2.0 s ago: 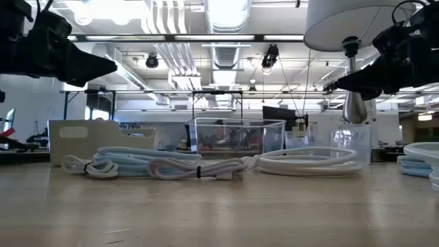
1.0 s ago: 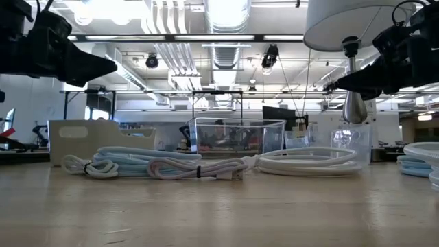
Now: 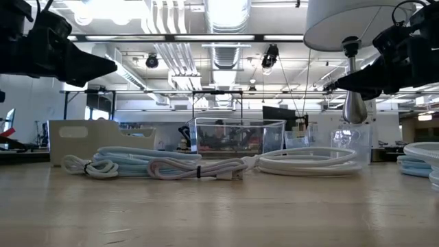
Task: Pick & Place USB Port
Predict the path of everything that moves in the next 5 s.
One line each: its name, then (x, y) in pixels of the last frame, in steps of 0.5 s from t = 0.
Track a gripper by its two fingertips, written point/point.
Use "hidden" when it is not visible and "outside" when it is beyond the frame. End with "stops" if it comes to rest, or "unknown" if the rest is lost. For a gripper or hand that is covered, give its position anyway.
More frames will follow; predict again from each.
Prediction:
robot's left gripper: (116, 76)/(114, 74) (116, 76)/(114, 74) (116, 76)/(114, 74) (116, 76)/(114, 74) (116, 76)/(114, 74) (116, 76)/(114, 74) (116, 76)/(114, 74) (116, 76)/(114, 73) (117, 73)/(115, 68) (120, 52)/(118, 47) (127, 26)/(126, 20)

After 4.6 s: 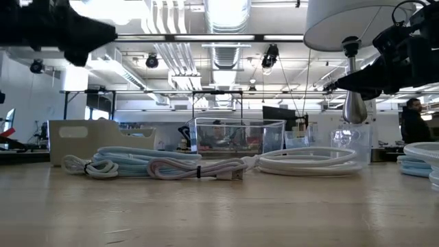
light blue coiled USB cable: (146, 162) (146, 162) (146, 162) (146, 162) (146, 162) (146, 162) (150, 161) (150, 152) (161, 150) (204, 110) (236, 72)
robot's left gripper: (121, 41)/(120, 36) (130, 26)/(129, 21) (146, 53)/(146, 49) (162, 61)/(162, 58) (168, 108)/(168, 106) (171, 153)/(170, 153) (177, 145)/(177, 146) (167, 164)/(166, 167) (174, 162)/(174, 162) (211, 100)/(211, 101) (223, 65)/(224, 66)
robot's right gripper: (338, 83)/(335, 85) (336, 74)/(334, 76) (334, 32)/(332, 36) (317, 17)/(315, 25) (288, 31)/(288, 37) (268, 46)/(269, 51) (266, 42)/(267, 46) (267, 45)/(268, 50) (267, 45)/(268, 50) (272, 55)/(273, 60) (290, 54)/(290, 60)

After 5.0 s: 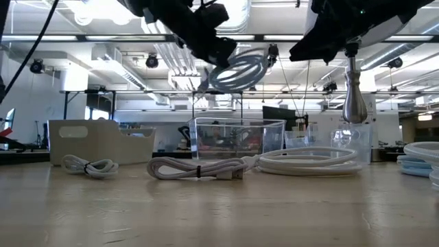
light blue coiled USB cable: (236, 72) (228, 105) (224, 129) (225, 139) (228, 146) stops
light blue coiled USB cable: (431, 166) (431, 166) (431, 166) (431, 166) (431, 166) (431, 166) (431, 166) (431, 166) (430, 166) (407, 155) (318, 93)
robot's left gripper: (223, 65)/(224, 66) (210, 94)/(212, 95) (207, 114)/(209, 115) (208, 116)/(213, 121) (209, 96)/(216, 103) (214, 77)/(219, 77) (200, 90)/(201, 91) (202, 89)/(204, 89) stops
robot's right gripper: (290, 54)/(290, 60) (290, 55)/(290, 61) (291, 56)/(290, 61) (291, 57)/(291, 62) (292, 59)/(292, 64) (296, 64)/(295, 70) (342, 86)/(335, 93) (430, 141)/(427, 143) outside outside (316, 74)/(317, 75)

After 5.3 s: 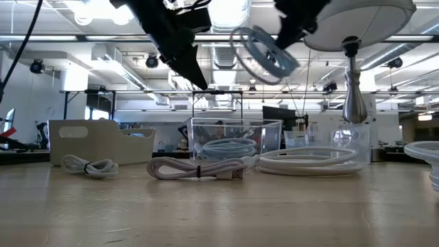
light blue coiled USB cable: (265, 56) (256, 81) (248, 107) (240, 128) (240, 134) (240, 137) stops
clear plastic bin: (234, 140) (236, 140) (239, 140) (241, 140) stops
robot's left gripper: (203, 87)/(205, 88) (203, 87)/(205, 88) (203, 87)/(205, 88) (203, 87)/(205, 88) (203, 88)/(204, 89) (202, 88)/(204, 89) (196, 74)/(199, 72) (189, 73)/(192, 72) (188, 72)/(191, 72) (143, 88)/(136, 81) outside
robot's right gripper: (273, 53)/(274, 53) (251, 99)/(252, 98) (253, 114)/(255, 113) (258, 121)/(261, 121) (259, 130)/(262, 130) (258, 128)/(264, 128) (264, 116)/(270, 114) (255, 136)/(260, 135) (257, 119)/(260, 119) (259, 96)/(262, 97) (265, 108)/(267, 108)

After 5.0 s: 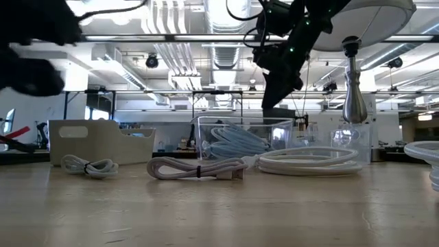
light blue coiled USB cable: hidden hidden hidden hidden (74, 55) (186, 86) (219, 92) (227, 86) (229, 85) (238, 91) (248, 97)
robot's left gripper: outside outside outside outside (106, 62)/(103, 60) (185, 69)/(185, 70) (205, 73)/(206, 74) (207, 68)/(209, 69) (208, 67)/(210, 68) (210, 67)/(212, 68) (208, 52)/(216, 57)
robot's right gripper: (265, 108)/(267, 108) (265, 113)/(268, 114) (262, 111)/(265, 112) (263, 112)/(265, 113) (251, 103)/(253, 105) (242, 68)/(242, 73) (233, 63)/(234, 66) (232, 69)/(233, 73) (239, 75)/(239, 77) (240, 74)/(240, 74) (253, 86)/(254, 86)

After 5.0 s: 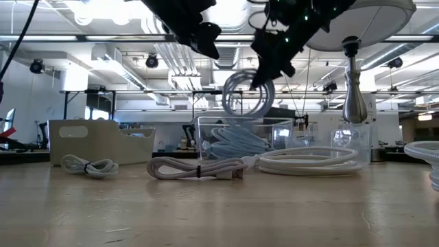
light blue coiled USB cable: (236, 151) (233, 152) (228, 152) stops
light blue coiled USB cable: (248, 97) (246, 110) (244, 111) (247, 117) (251, 119) (250, 122) (249, 126) (248, 130) stops
clear plastic bin: (244, 140) (239, 140) (234, 140) stops
robot's left gripper: (208, 52)/(216, 57) (208, 53)/(216, 58) (207, 54)/(216, 59) (207, 54)/(216, 59) (206, 55)/(214, 61) (203, 61)/(210, 66) (201, 63)/(208, 68) (200, 64)/(208, 69) (200, 64)/(207, 70) (190, 82)/(191, 83) (122, 127)/(107, 121)
robot's right gripper: (253, 86)/(254, 86) (259, 110)/(260, 111) (248, 95)/(249, 97) (258, 113)/(259, 115) (257, 98)/(260, 102) (257, 100)/(260, 103) (267, 88)/(270, 90) (249, 129)/(252, 130) (246, 113)/(248, 115) (266, 74)/(266, 77) (283, 88)/(283, 92)

